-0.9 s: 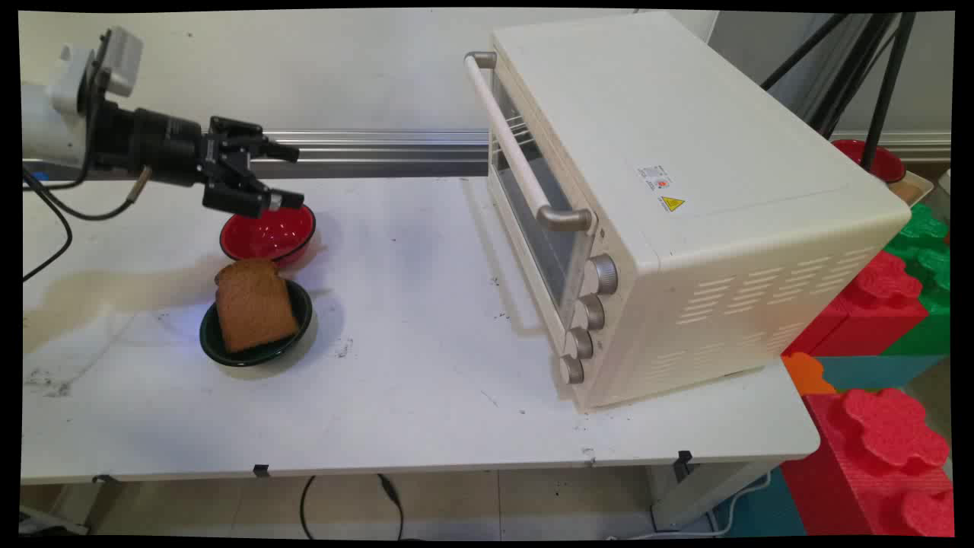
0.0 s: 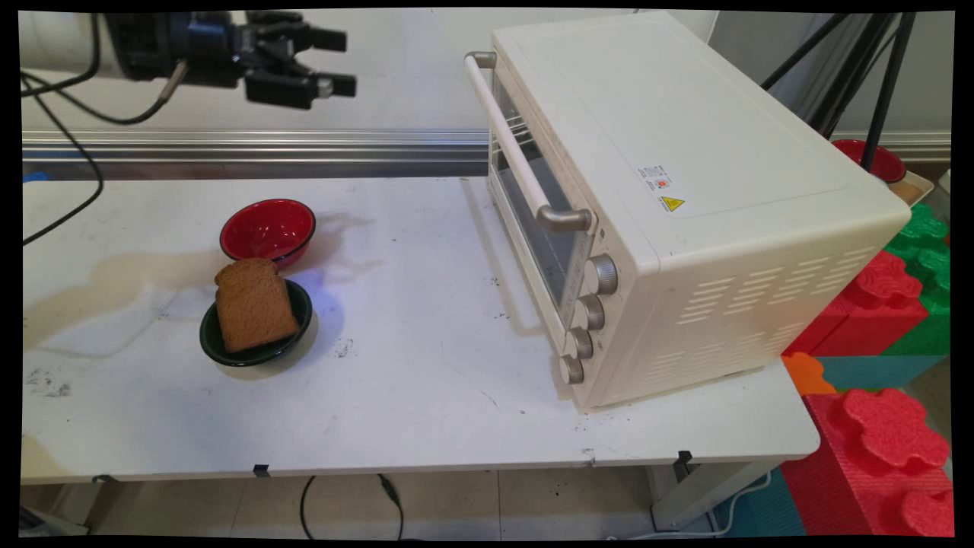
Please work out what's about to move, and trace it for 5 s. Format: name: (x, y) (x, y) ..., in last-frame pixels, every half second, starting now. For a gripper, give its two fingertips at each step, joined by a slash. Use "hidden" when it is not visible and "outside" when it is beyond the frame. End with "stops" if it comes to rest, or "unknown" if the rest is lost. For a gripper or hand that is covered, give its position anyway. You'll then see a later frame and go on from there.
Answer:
glass oven door with handle: (530, 196) (530, 196) (530, 196) (530, 196) (530, 196) (518, 197) (504, 199) (488, 209) (472, 221) (459, 237) (450, 253)
black robot gripper: (355, 87)/(345, 41) (427, 61)/(413, 17) (484, 58)/(470, 26) (500, 75)/(495, 64) (509, 104)/(508, 96) (498, 123)/(499, 115) (481, 142)/(485, 133) (452, 168)/(455, 160) (424, 199)/(425, 190) (393, 230)/(396, 221) (374, 256)/(377, 247)

